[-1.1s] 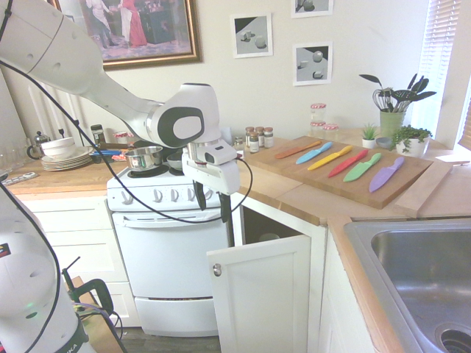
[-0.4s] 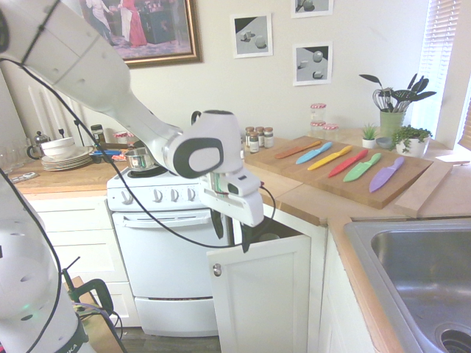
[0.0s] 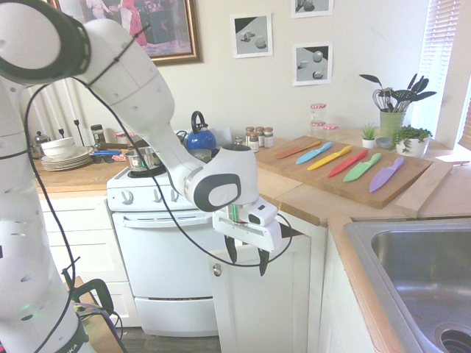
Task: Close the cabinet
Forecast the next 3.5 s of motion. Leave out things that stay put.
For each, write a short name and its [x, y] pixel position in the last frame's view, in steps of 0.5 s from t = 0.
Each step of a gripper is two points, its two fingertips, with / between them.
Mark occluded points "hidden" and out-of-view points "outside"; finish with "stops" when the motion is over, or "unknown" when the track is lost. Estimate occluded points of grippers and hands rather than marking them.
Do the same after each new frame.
white cabinet door with silver knob: [263, 306] [263, 306] [263, 306] [263, 306] [263, 306] [264, 303] [266, 297] [269, 291]
robot gripper: [234, 263]/[262, 276] [237, 268]/[266, 277] [240, 268]/[265, 274] [244, 268]/[258, 272] [245, 268]/[252, 270] [244, 262]/[248, 263] [245, 247]/[248, 248] [245, 235]/[249, 236]

